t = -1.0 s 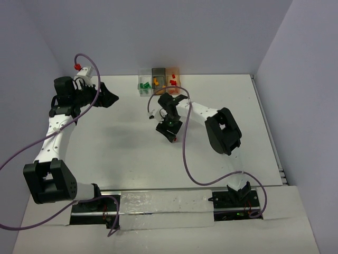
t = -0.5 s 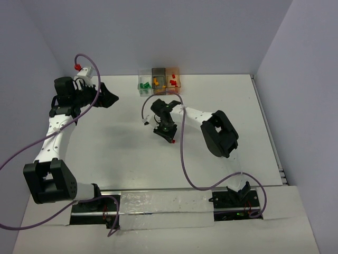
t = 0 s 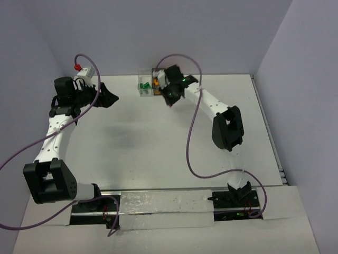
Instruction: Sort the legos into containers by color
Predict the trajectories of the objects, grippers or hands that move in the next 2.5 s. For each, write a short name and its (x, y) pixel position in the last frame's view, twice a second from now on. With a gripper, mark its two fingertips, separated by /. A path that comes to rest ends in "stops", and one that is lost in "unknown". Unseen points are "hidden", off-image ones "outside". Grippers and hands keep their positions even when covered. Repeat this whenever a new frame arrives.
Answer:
small red lego brick: (171, 105) (173, 77) (172, 80) stops
robot's left gripper: (105, 95)/(118, 97) (106, 95)/(119, 96) (106, 94)/(118, 95) (104, 91)/(117, 92) (108, 98)/(124, 100) (101, 108)/(118, 110)
robot's right gripper: (168, 104)/(170, 102) (174, 76)/(176, 75) (170, 76)/(173, 76) (164, 76)/(176, 75) (179, 78)/(196, 74) (194, 114)/(211, 108)

